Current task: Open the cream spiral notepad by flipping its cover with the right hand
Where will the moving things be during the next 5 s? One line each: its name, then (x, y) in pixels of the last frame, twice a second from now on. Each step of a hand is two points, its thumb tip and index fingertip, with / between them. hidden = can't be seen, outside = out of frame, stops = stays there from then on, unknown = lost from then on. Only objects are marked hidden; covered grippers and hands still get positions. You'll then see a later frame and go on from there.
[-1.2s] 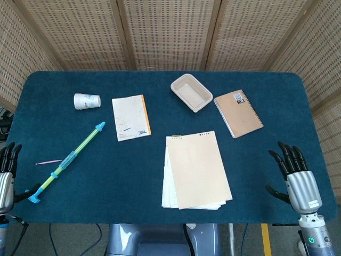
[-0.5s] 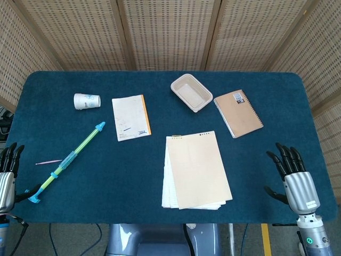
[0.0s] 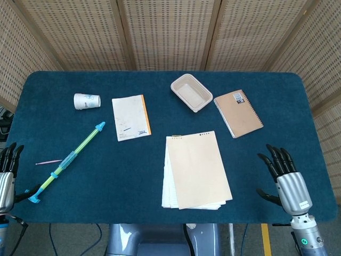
cream spiral notepad: (196, 172) (196, 172) (196, 172) (196, 172) (196, 172) (196, 172) (196, 172) (193, 166) (190, 159) (185, 152) (184, 150)
right robot hand: (257, 189)/(258, 154) (225, 194)/(221, 161) (209, 198)/(202, 169) (209, 205)/(201, 175) (208, 208)/(200, 176) (208, 208)/(201, 176) (208, 209)/(200, 177) (207, 202)/(201, 174) (206, 190)/(200, 167) (200, 176)/(194, 154) (197, 170)/(188, 143)

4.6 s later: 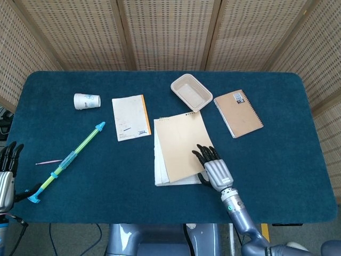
cream spiral notepad: (184, 150) (185, 150) (184, 154) (185, 165) (193, 181) (203, 201) (204, 209) (202, 205) (199, 185) (195, 181) (192, 178)
left robot hand: (41, 183)/(23, 145) (41, 183)/(23, 145) (40, 183)/(22, 144) (41, 184)/(23, 144) (42, 184)/(25, 145) (43, 185)/(26, 146) (43, 185)/(26, 146) (42, 184)/(24, 145) (44, 183)/(28, 145) (47, 184)/(32, 145) (48, 184)/(35, 145)
right robot hand: (199, 173)/(192, 151) (196, 169)/(187, 141) (192, 162)/(186, 147) (196, 165)/(191, 158) (209, 182)/(203, 175) (221, 204)/(214, 198) (218, 207)/(211, 201) (210, 172)/(205, 165) (207, 133)/(202, 126) (200, 123)/(196, 116) (198, 122)/(192, 104)

